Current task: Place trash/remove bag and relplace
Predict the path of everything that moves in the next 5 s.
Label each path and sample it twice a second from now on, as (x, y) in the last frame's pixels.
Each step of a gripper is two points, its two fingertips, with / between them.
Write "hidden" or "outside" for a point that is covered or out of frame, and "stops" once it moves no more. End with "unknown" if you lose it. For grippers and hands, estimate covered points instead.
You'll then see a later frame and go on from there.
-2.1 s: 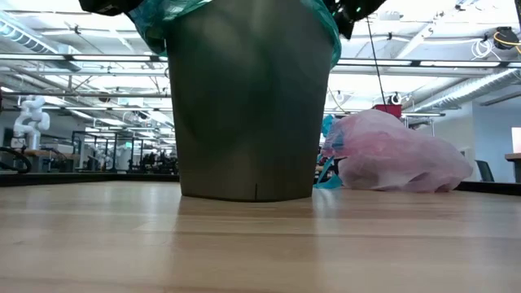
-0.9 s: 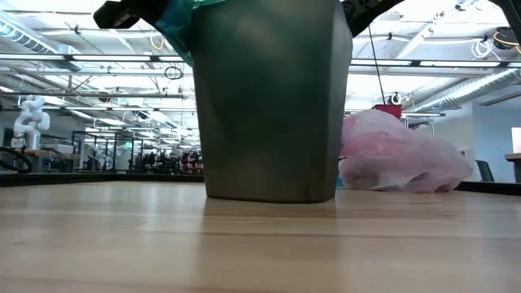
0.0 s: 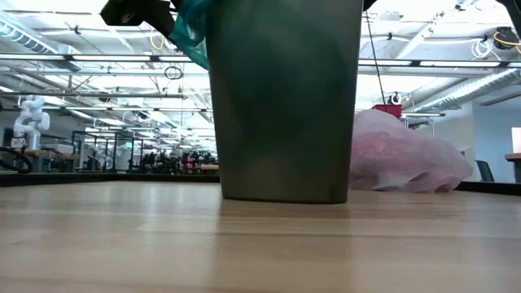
dark gray trash bin: (283, 90) (283, 90) (283, 90) (283, 90) (283, 90) (282, 90) (276, 92) (269, 94) stops
teal trash bag: (269, 39) (269, 39) (269, 39) (270, 40) (271, 42) (273, 44) (270, 49) (266, 51) stops
robot's left gripper: (181, 47)/(194, 34) (178, 46)/(191, 33) (176, 46)/(189, 33) (176, 46)/(189, 34) (174, 49)/(186, 37) (172, 50)/(185, 38) (168, 54)/(181, 45) stops
robot's right gripper: (278, 88)/(282, 94) (310, 103)/(313, 111) (316, 10)/(313, 23) outside outside outside (351, 51)/(351, 51) (356, 8)/(355, 13) outside/(348, 0) (319, 45)/(319, 45) (338, 61)/(338, 61)

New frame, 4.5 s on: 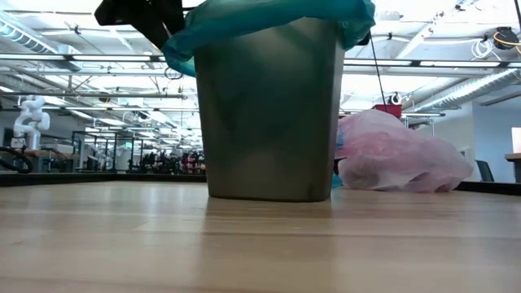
robot's left gripper: (169, 55)/(180, 45) (168, 55)/(180, 45) (170, 59)/(182, 51) (165, 64)/(177, 56) (164, 64)/(176, 56) (163, 65)/(174, 57) (164, 66)/(176, 59) (165, 81)/(177, 73) (183, 68)/(196, 55) outside (159, 34)/(168, 22)
robot's right gripper: (319, 45)/(319, 45) (338, 61)/(338, 61) (350, 97)/(350, 97) (356, 25)/(356, 25) (346, 81)/(346, 81) (345, 64)/(345, 64) (363, 121)/(363, 121) (367, 97)/(367, 97) (374, 91)/(374, 91) (377, 82)/(377, 82) (375, 81)/(375, 81)

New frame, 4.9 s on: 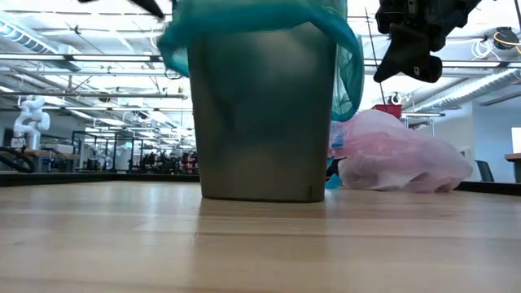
dark gray trash bin: (263, 94) (263, 94) (263, 94) (265, 95) (271, 95) (273, 95) (284, 95) (291, 95) (298, 97) (303, 98) (303, 98)
teal trash bag: (263, 56) (263, 57) (264, 58) (265, 58) (272, 59) (274, 59) (284, 58) (292, 59) (300, 59) (307, 61) (308, 63)
robot's left gripper: (162, 15)/outside (141, 47)/(141, 46) (152, 35)/(152, 35) (183, 68)/(183, 68) (191, 75)/(191, 75) (195, 45)/(195, 45) (224, 87)/(224, 87) (220, 130)/(220, 130) (235, 75)/(235, 75) (231, 66)/(231, 66) (229, 69)/(229, 69)
robot's right gripper: (376, 80)/(376, 80) (375, 81)/(375, 81) (375, 81)/(375, 81) (373, 78)/(373, 78) (372, 77)/(372, 77) (372, 77)/(372, 77) (370, 79)/(370, 79) (370, 78)/(370, 78) (360, 48)/(360, 48) (383, 48)/(385, 52) (382, 98)/(382, 98)

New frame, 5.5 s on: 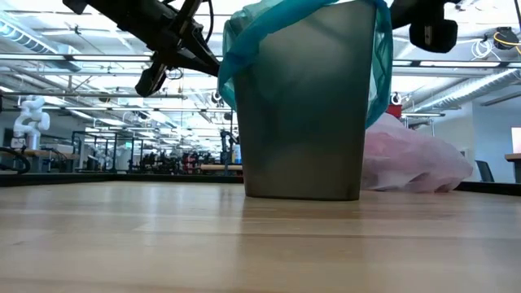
teal trash bag: (306, 63) (310, 66) (313, 68) (312, 68) (309, 69) (313, 70) stops
robot's left gripper: (226, 74)/(226, 74) (222, 79)/(222, 79) (220, 81)/(220, 81) (219, 67)/(219, 67) (240, 84)/(240, 84) (247, 113)/(247, 113) (249, 126)/(249, 126) (249, 126)/(249, 126) (239, 96)/(239, 96) (210, 43)/(210, 43) (193, 34)/(193, 34)
robot's right gripper: (379, 30)/(379, 31) (401, 61)/(401, 61) (413, 46)/(413, 46) (391, 57)/(391, 57) (367, 68)/(367, 68) (376, 120)/(376, 120) (387, 94)/(387, 94) outside outside (298, 33)/(298, 33) (294, 91)/(294, 91)

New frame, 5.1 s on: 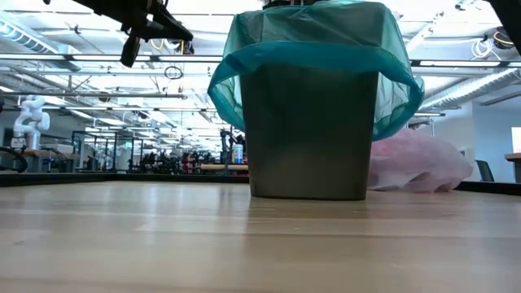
robot's left gripper: (192, 36)/(192, 36) (191, 40)/(191, 40) (190, 43)/(190, 43) (188, 47)/(188, 47) stops
robot's right gripper: (295, 92)/(295, 92) (307, 85)/(307, 85) (291, 90)/(291, 90) (292, 80)/(292, 80) (299, 121)/(299, 121) (289, 79)/(289, 79) (302, 127)/(302, 127) (295, 84)/(295, 84) (283, 37)/(283, 37) (275, 82)/(275, 82) (284, 75)/(284, 75)

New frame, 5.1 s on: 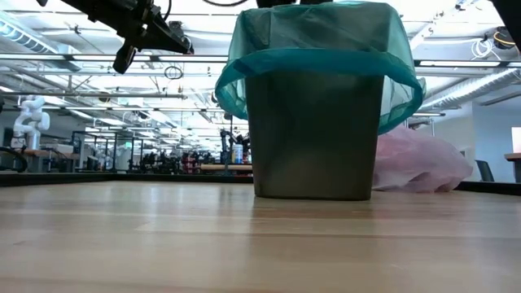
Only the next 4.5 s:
dark gray trash bin: (314, 101) (313, 101) (313, 101) (313, 101) (310, 101) (296, 100) (270, 103) (267, 107) stops
teal trash bag: (319, 70) (318, 70) (318, 70) (318, 70) (315, 70) (301, 69) (273, 75) (268, 80) stops
robot's left gripper: (187, 49)/(187, 49) (189, 45)/(189, 45) (227, 67)/(227, 67) (248, 107)/(248, 107) (242, 127)/(242, 127) (213, 71)/(213, 71) (213, 61)/(213, 61) (210, 66)/(210, 66) (195, 41)/(195, 41) (159, 31)/(159, 31)
robot's right gripper: (292, 90)/(292, 90) (288, 56)/(288, 56) outside (355, 23)/(355, 23) (386, 56)/(386, 56) (370, 77)/(370, 77) (332, 93)/(332, 93) (325, 90)/(325, 90) (359, 55)/(359, 55) (378, 35)/(378, 35)

